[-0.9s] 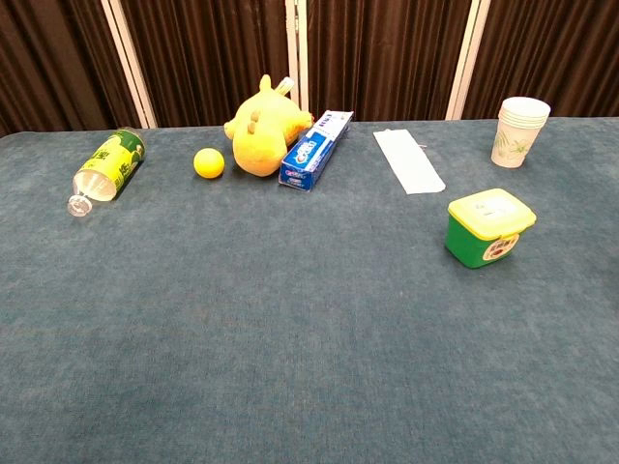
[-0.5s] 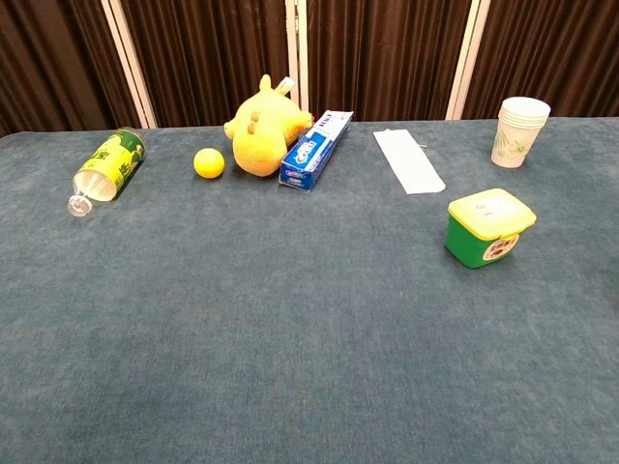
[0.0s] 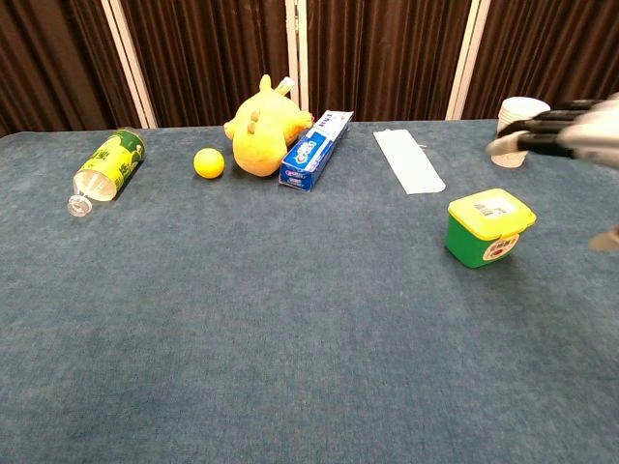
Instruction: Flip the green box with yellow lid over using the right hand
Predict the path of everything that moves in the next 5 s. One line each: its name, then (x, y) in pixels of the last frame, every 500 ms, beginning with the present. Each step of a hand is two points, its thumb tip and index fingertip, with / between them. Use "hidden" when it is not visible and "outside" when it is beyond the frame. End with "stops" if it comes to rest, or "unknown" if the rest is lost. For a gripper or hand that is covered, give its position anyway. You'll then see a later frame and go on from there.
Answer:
green box with yellow lid: (488, 228) (488, 228) (488, 228) (465, 210) (436, 211) (440, 236) (455, 259) (458, 263) (458, 263) (460, 260) (459, 247)
five-fingered robot hand: (592, 244)/(488, 149) (515, 248)/(411, 190) (499, 247)/(401, 210) (476, 230)/(423, 198) (443, 226)/(409, 180) (446, 250)/(411, 195) (498, 279)/(436, 191) (525, 283)/(433, 190) (476, 313)/(371, 248) (464, 303)/(369, 258) (454, 281)/(399, 252)

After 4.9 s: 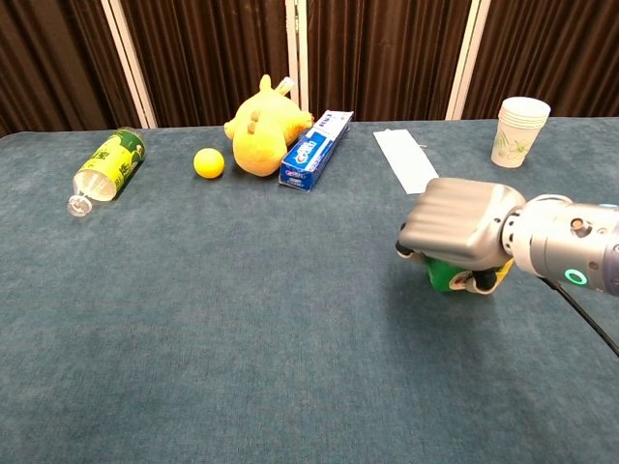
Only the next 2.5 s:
green box with yellow lid: (467, 247) (426, 244) (402, 261) (413, 286) (447, 301) (447, 301)
five-fingered robot hand: (464, 283)/(404, 255) (414, 272)/(378, 237) (392, 282)/(356, 238) (407, 304)/(343, 228) (516, 291)/(430, 189) (617, 184)/(566, 88)

